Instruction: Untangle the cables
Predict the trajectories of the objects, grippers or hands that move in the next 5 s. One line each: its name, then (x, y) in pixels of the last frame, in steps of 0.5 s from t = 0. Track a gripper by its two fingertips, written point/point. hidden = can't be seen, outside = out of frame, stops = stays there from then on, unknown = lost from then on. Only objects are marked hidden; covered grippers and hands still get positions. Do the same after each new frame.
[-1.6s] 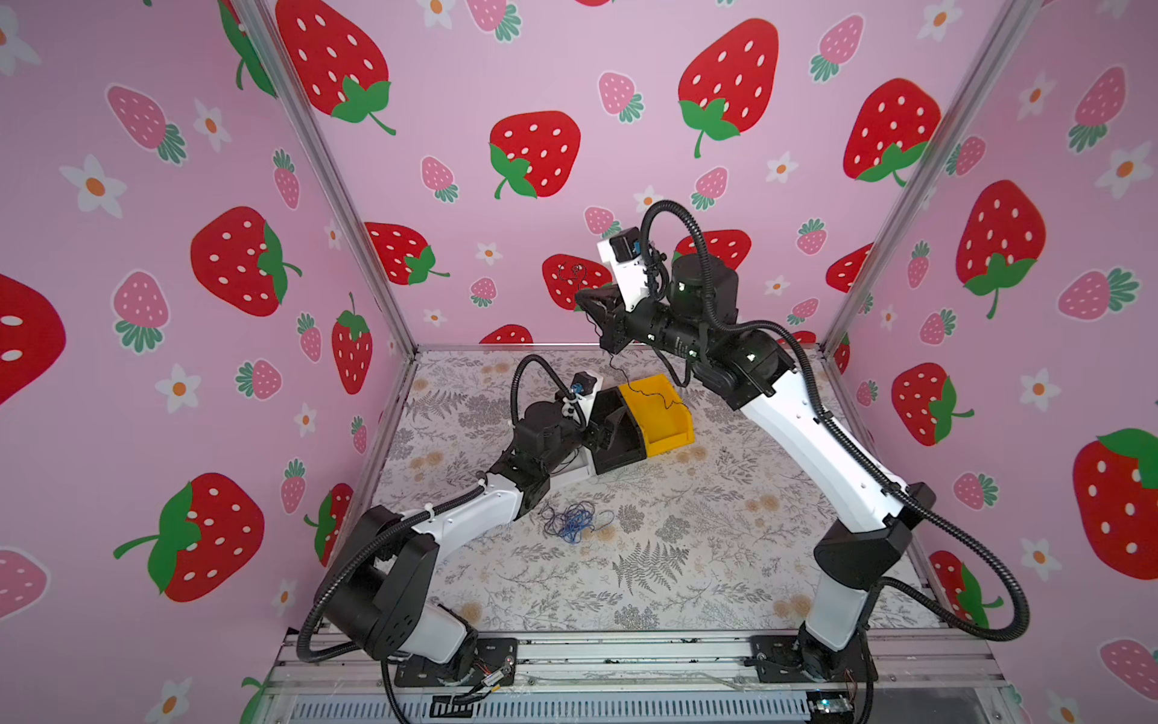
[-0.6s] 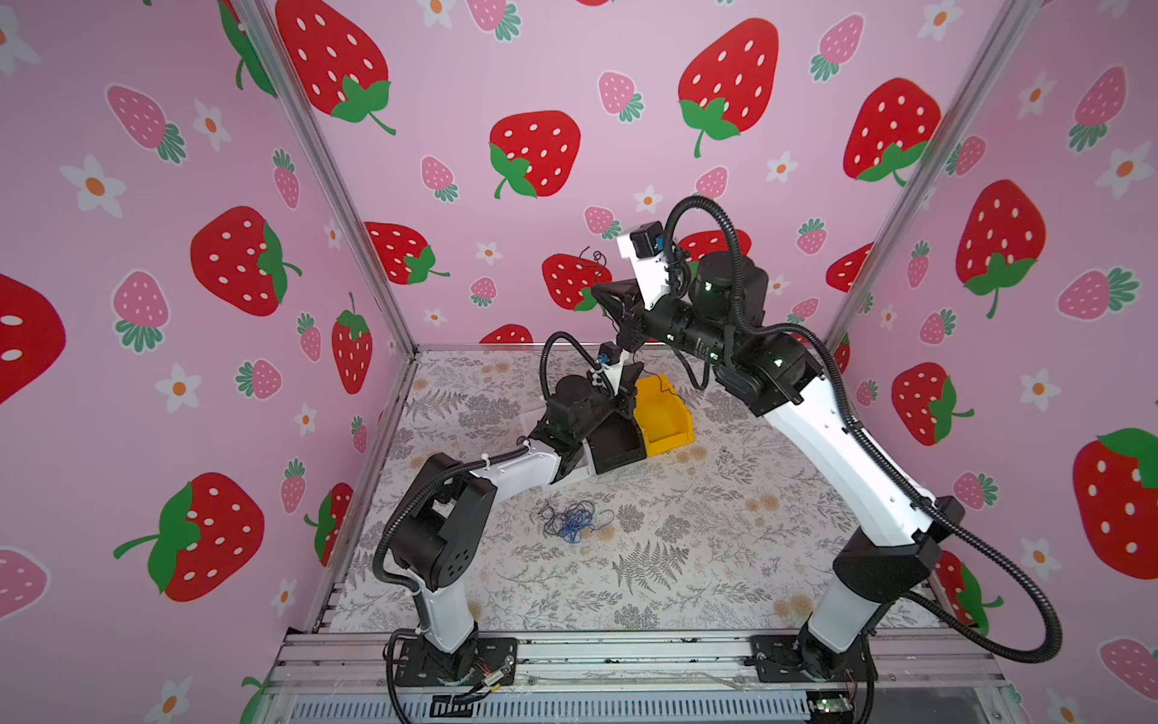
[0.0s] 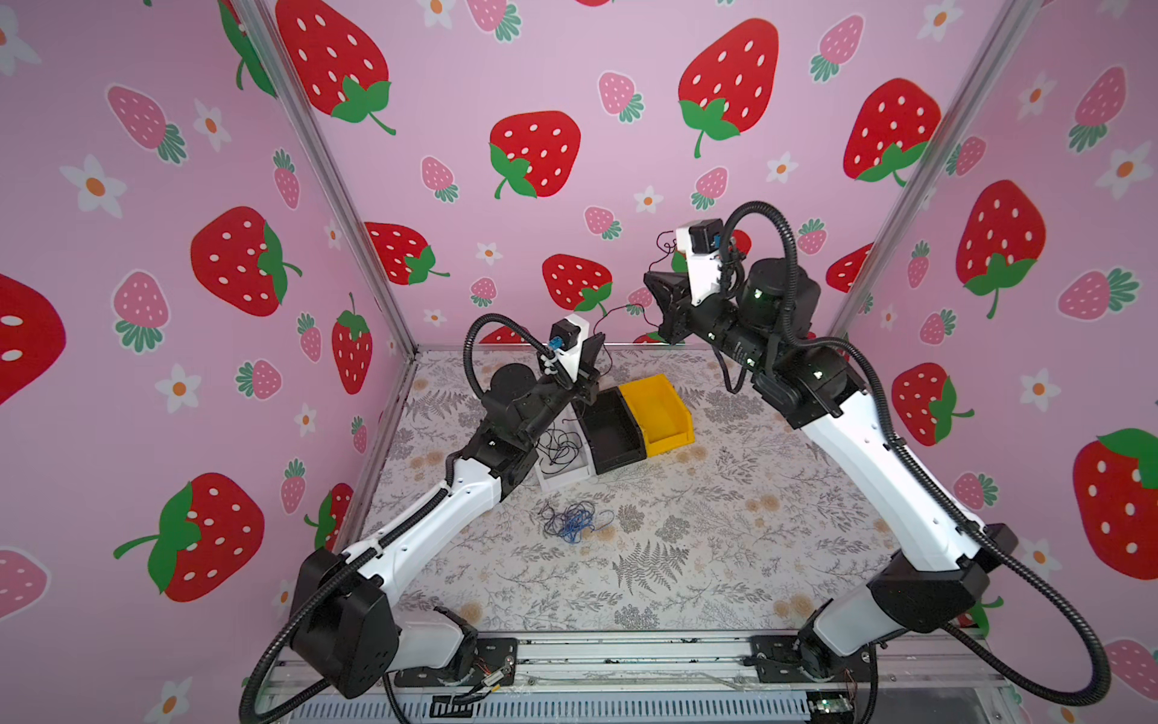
thin black cable: (624, 319) (604, 346) (583, 374) (563, 402) (563, 411) (561, 420) (555, 433) stops
robot's left gripper: (602, 336)/(602, 336) (571, 368)/(571, 368) (556, 404)/(556, 404) (541, 391)/(542, 391) (545, 401)/(546, 401) (523, 402)/(553, 412) (494, 394)/(532, 403) (492, 404)/(529, 413) (489, 416)/(526, 424) (507, 468)/(534, 467) (534, 505)/(557, 502)
robot's right gripper: (646, 278)/(646, 277) (606, 338)/(606, 338) (591, 356)/(591, 356) (585, 375)/(585, 375) (580, 379)/(580, 379) (570, 405)/(570, 405) (551, 434)/(551, 434) (551, 444)/(557, 441) (546, 431)/(563, 420) (575, 428)/(596, 413) (600, 450)/(620, 436)

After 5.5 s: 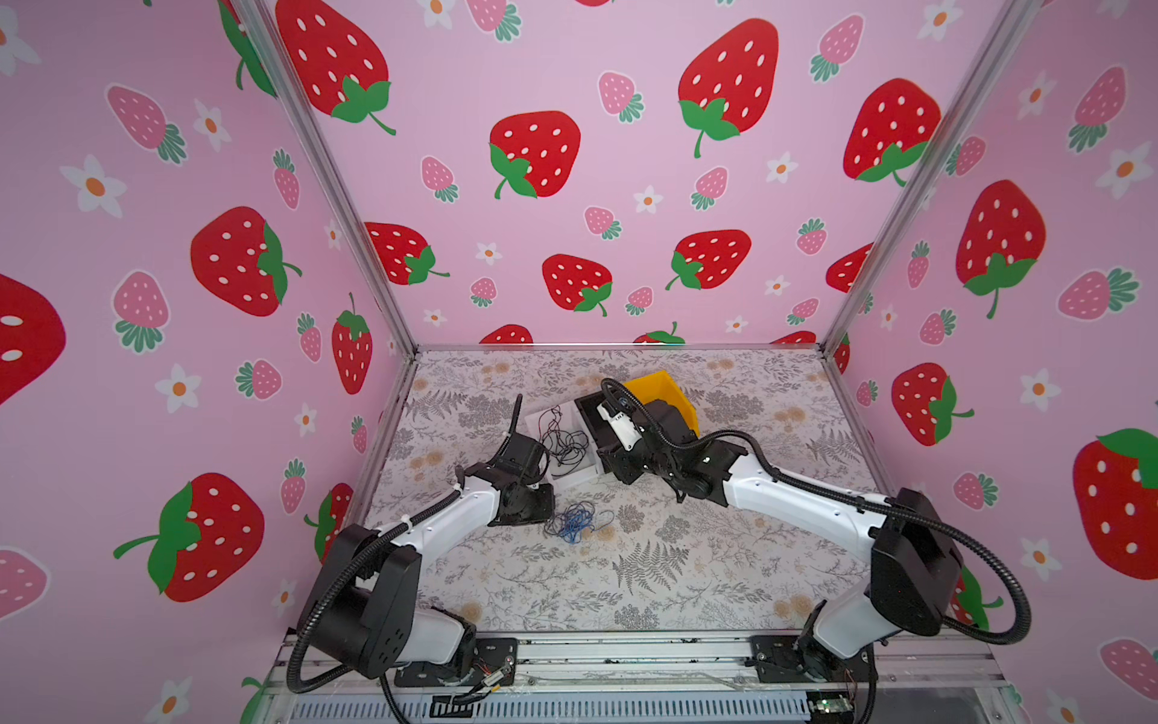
thin purple cable: (561, 519) (568, 512) (580, 480) (597, 451) (618, 430) (628, 424) (626, 414) (587, 380) (570, 371) (546, 366) (595, 376)
thin purple cable: (568, 521) (572, 516) (584, 489) (600, 465) (619, 448) (630, 441) (646, 440) (661, 428) (684, 429) (736, 463) (747, 433)
thin blue cable: (574, 523) (574, 525) (587, 506) (595, 495) stops
thin blue cable: (575, 521) (575, 523) (588, 505) (597, 495) stops
robot's left gripper: (543, 512)/(550, 511) (551, 486)/(551, 486) (572, 442)/(572, 442) (597, 418)/(598, 418) (618, 401)/(619, 401) (641, 388)/(641, 388) (644, 383)/(644, 384) (566, 350)/(566, 350) (557, 351)/(557, 351) (538, 341)/(538, 341) (589, 348)/(589, 348)
robot's right gripper: (600, 450)/(618, 438) (598, 474)/(613, 459) (587, 490)/(600, 472) (605, 486)/(618, 467) (657, 460)/(673, 444) (651, 461)/(667, 437) (652, 456)/(652, 456) (696, 454)/(696, 454) (725, 452)/(725, 452) (759, 456)/(759, 456) (763, 422)/(763, 422)

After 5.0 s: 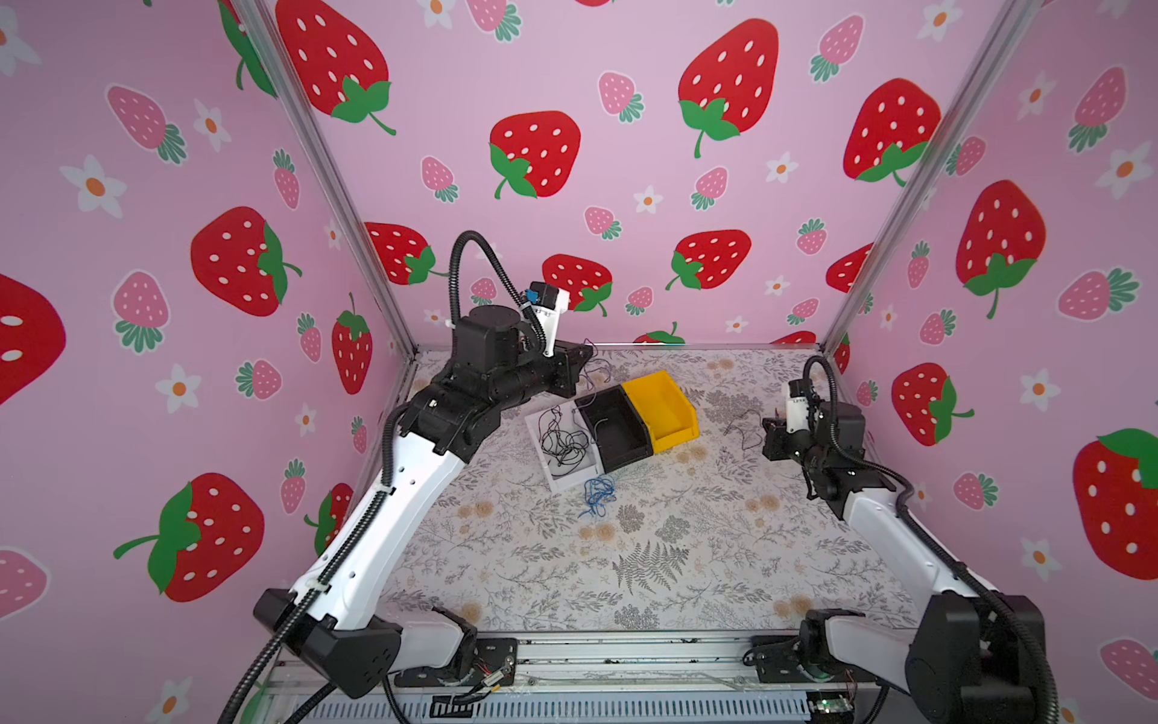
thin purple cable: (595, 376) (609, 390) (623, 404) (624, 414) (617, 425) stops
thin purple cable: (747, 433) (742, 425) (736, 418) (733, 413) (695, 403) (655, 404) (640, 405) (618, 414) (611, 419) (610, 423) (613, 429)
robot's left gripper: (589, 348)/(589, 348) (623, 365)/(623, 366) (626, 377)/(626, 377) (623, 383)/(624, 383) (602, 393)/(619, 396) (584, 371)/(614, 376) (542, 382)/(580, 392) (518, 416)/(556, 428) (539, 424)/(574, 439) (541, 414)/(576, 428) (537, 414)/(572, 428)
robot's right gripper: (763, 422)/(763, 422) (767, 402)/(767, 402) (764, 403)/(764, 403) (762, 398)/(762, 398) (705, 385)/(705, 385) (673, 384)/(674, 384) (652, 388)/(652, 388) (624, 402)/(624, 402) (618, 403)/(618, 403) (605, 409)/(611, 405) (616, 396)/(631, 386)

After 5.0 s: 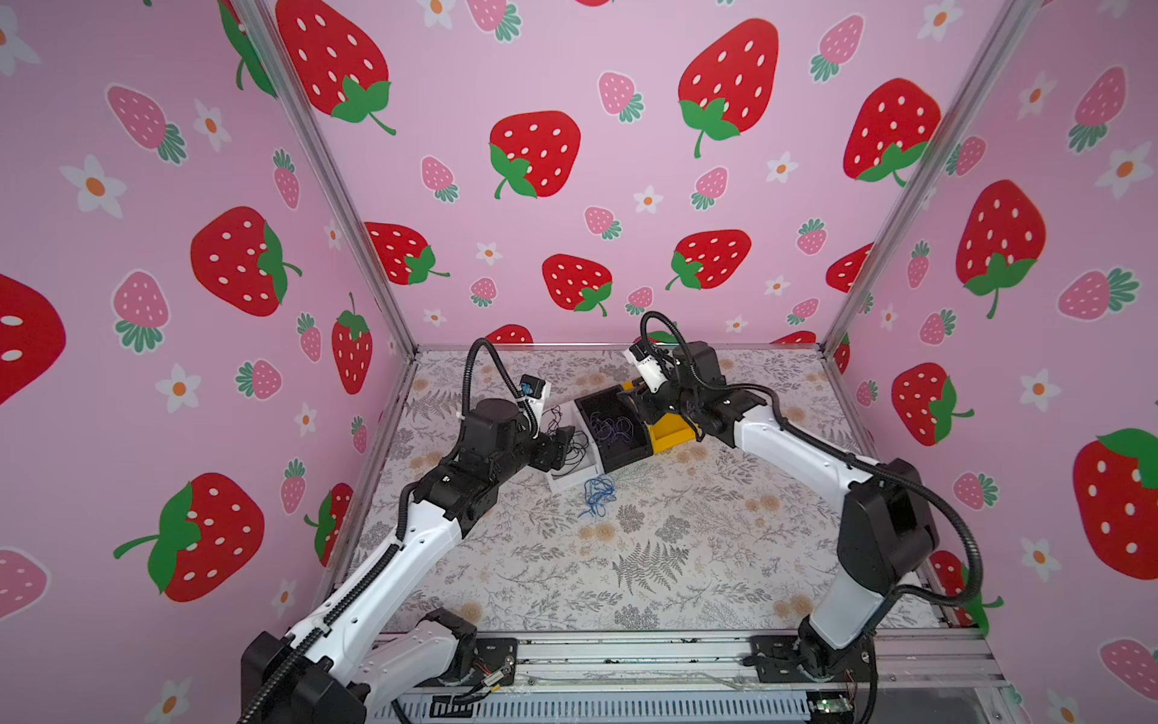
thin blue cable: (597, 494) (597, 494) (599, 491) (600, 492) (601, 492) (598, 500) (594, 503) (601, 485) (611, 477) (621, 473) (628, 471)
thin blue cable: (599, 492) (599, 492) (601, 489) (602, 491) (603, 492) (600, 501) (596, 508) (603, 492) (612, 484) (622, 480) (633, 477)
robot's left gripper: (537, 414)/(572, 428) (537, 459)/(566, 470) (568, 500)/(589, 515) (580, 502)/(594, 513) (590, 513)/(593, 515) (595, 491)/(596, 491) (609, 472)/(609, 472) (614, 438)/(615, 438) (626, 407)/(626, 407) (638, 408)/(639, 408) (637, 402)/(637, 403)
robot's right gripper: (616, 396)/(631, 386) (624, 499)/(633, 487) (613, 494)/(622, 483) (620, 489)/(627, 478) (625, 502)/(632, 491) (625, 516)/(631, 503) (613, 512)/(619, 497) (624, 508)/(631, 492) (620, 503)/(628, 484) (619, 500)/(626, 480) (627, 486)/(627, 485)

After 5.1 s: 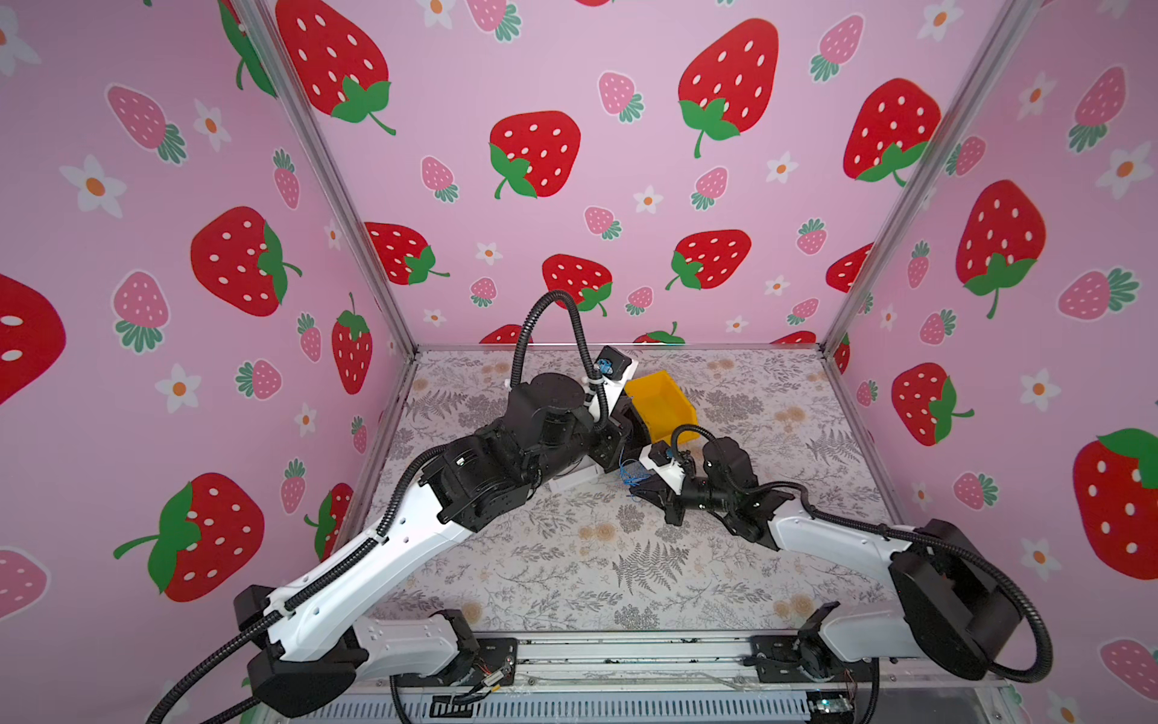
thin blue cable: (630, 471) (622, 454) (601, 442) (575, 442) (592, 456) (583, 461) (577, 462) (575, 462) (580, 438) (547, 449) (460, 514)
thin blue cable: (635, 476) (668, 472) (677, 462) (673, 456) (669, 480) (647, 485) (630, 488) (626, 487) (687, 464) (734, 447) (758, 436)
robot's left gripper: (631, 401)/(631, 401) (548, 388)/(548, 388) (502, 396)/(502, 396) (507, 410)/(508, 410) (529, 407)/(530, 407) (521, 399)/(521, 399) (525, 409)/(525, 409) (524, 410)/(525, 410) (506, 395)/(507, 395) (487, 385)/(488, 385) (485, 387)/(485, 387)
robot's right gripper: (631, 489)/(631, 488) (667, 487)/(667, 487) (684, 472)/(684, 471) (698, 469)/(699, 469) (699, 486)/(707, 484) (706, 485)/(713, 483) (659, 499)/(670, 488) (656, 486)/(656, 486) (710, 460)/(710, 460) (754, 455)/(754, 455) (771, 445)/(771, 445)

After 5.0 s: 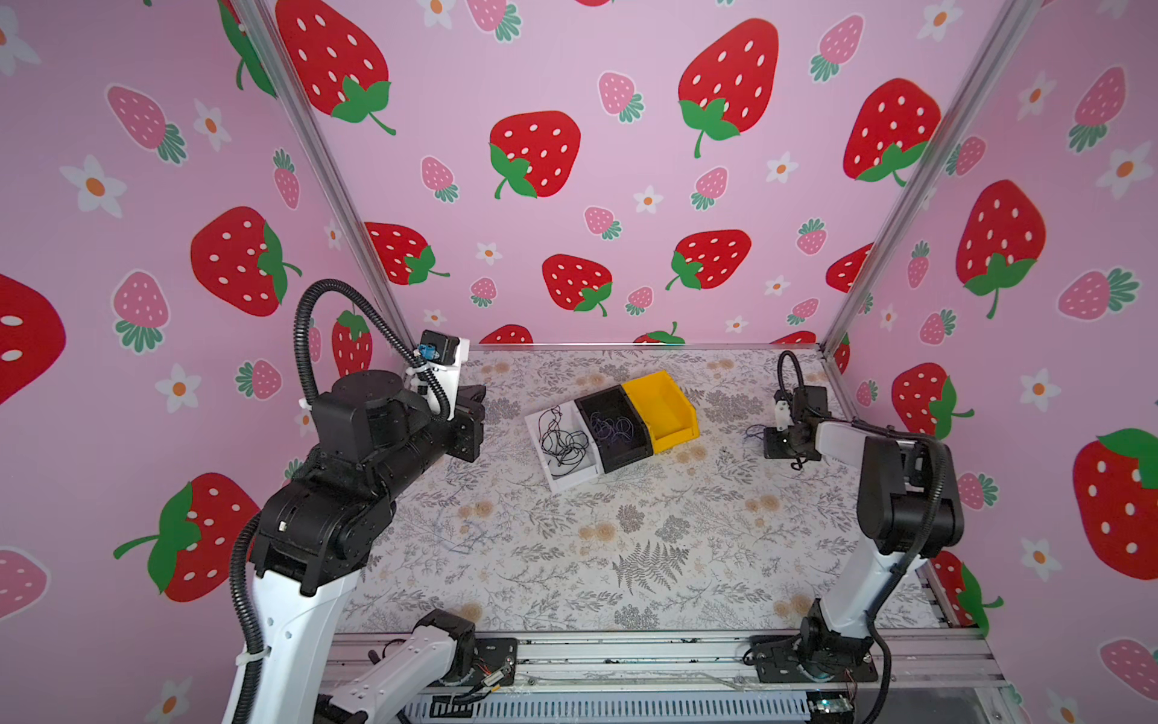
thin blue cable: (460, 514) (508, 519) (608, 469) (662, 434) (667, 379) (659, 379) (659, 399) (662, 413) stops
thin blue cable: (758, 436) (731, 400) (731, 458) stops
robot's left gripper: (485, 387)/(485, 387) (551, 422)/(551, 422) (623, 379)/(623, 379) (679, 310)/(679, 310) (692, 261)/(692, 261) (682, 251)/(682, 251) (673, 356)/(673, 356) (677, 374)/(677, 374) (674, 406)/(674, 407) (665, 398)/(665, 398) (651, 395)/(680, 403)
robot's right gripper: (771, 445)/(771, 445) (750, 412)/(750, 412) (745, 464)/(745, 464) (736, 473)/(754, 473) (736, 468)/(759, 467) (730, 470)/(753, 469) (731, 467)/(753, 466) (731, 467)/(750, 467) (734, 464)/(747, 463) (738, 463)/(742, 463) (739, 454)/(740, 454)

